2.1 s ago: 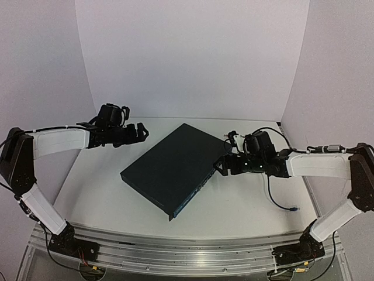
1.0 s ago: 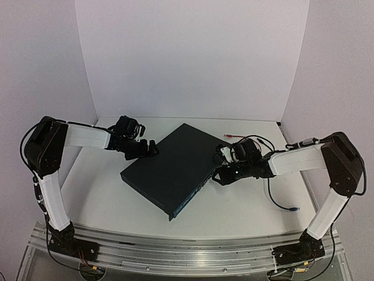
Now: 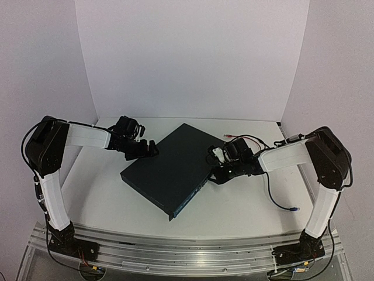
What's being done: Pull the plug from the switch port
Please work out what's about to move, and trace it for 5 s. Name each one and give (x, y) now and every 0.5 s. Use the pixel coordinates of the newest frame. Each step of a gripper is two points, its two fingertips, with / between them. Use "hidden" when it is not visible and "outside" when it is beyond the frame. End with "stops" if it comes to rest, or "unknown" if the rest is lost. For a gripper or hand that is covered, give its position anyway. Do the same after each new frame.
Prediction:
robot's right gripper: (208, 178)/(213, 175) (209, 177)/(212, 175) (208, 179)/(211, 177) (208, 179)/(210, 177) (208, 179)/(210, 177) (208, 178)/(210, 177) (209, 178)/(209, 178) (210, 179)/(210, 178) (211, 180)/(212, 179) (212, 180)/(215, 178) (210, 170)/(226, 168)

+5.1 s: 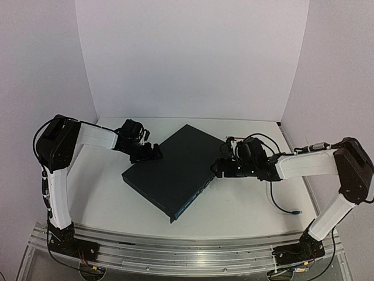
robot's right gripper: (211, 168)/(228, 168) (217, 184)/(234, 186) (212, 180)/(228, 183) (210, 180)/(226, 183) (210, 179)/(226, 181) (211, 180)/(226, 182) (211, 180)/(226, 182) (212, 179)/(226, 182) (213, 179)/(226, 185) (219, 181)/(232, 185) (213, 179)/(223, 177)

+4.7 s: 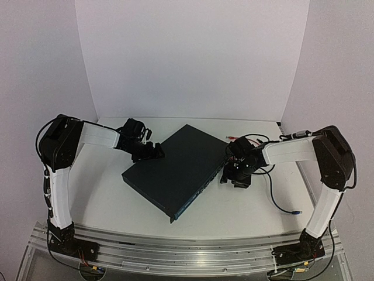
silver transceiver plug: (209, 179) (209, 179) (209, 179) (209, 179) (209, 179) (209, 179) (208, 178) (210, 179) (215, 183) (231, 190) (238, 196)
robot's right gripper: (221, 182)/(234, 185) (211, 179)/(220, 175) (211, 181)/(216, 178) (210, 181)/(213, 178) (210, 180)/(212, 178) (210, 181)/(211, 179) (210, 179)/(210, 179) (211, 179)/(211, 179) (221, 188)/(221, 188) (236, 192)/(236, 192) (236, 202)/(252, 195)

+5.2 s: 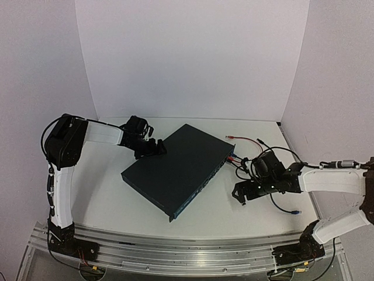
robot's left gripper: (149, 155)/(165, 152) (154, 145)/(171, 143) (155, 150)/(171, 149) (156, 150)/(171, 148) (156, 150)/(172, 148) (156, 150)/(172, 148) (156, 150)/(172, 148) (156, 150)/(172, 148) (156, 150)/(172, 147) (158, 150)/(173, 147) (159, 148)/(174, 145)
robot's right gripper: (233, 194)/(251, 188) (219, 178)/(236, 174) (218, 181)/(229, 175) (214, 178)/(221, 174) (212, 176)/(216, 173) (213, 175)/(215, 173) (213, 175)/(215, 173) (214, 174)/(214, 174) (214, 174)/(215, 173) (216, 175)/(216, 175) (220, 181)/(222, 181)

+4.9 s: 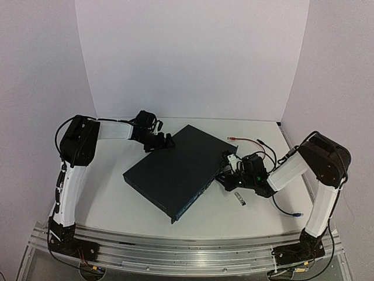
silver transceiver plug: (214, 176) (214, 176) (214, 176) (214, 176) (214, 176) (214, 176) (214, 176) (214, 176) (214, 176) (217, 176) (226, 178)
robot's right gripper: (217, 177)/(218, 176) (218, 181)/(224, 179) (215, 172)/(225, 171) (217, 180)/(224, 177) (216, 179)/(220, 176) (215, 177)/(218, 174) (215, 177)/(216, 176) (216, 177)/(217, 176) (216, 177)/(217, 177) (223, 181)/(223, 180) (233, 185)/(234, 184)

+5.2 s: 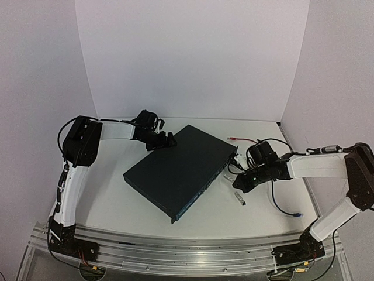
silver transceiver plug: (228, 179) (222, 200) stops
robot's right gripper: (234, 185)/(235, 185) (227, 203)/(232, 199) (228, 185)/(240, 178) (227, 167)/(235, 163) (225, 165)/(230, 162) (225, 165)/(229, 162) (225, 168)/(228, 166) (224, 167)/(227, 166) stops

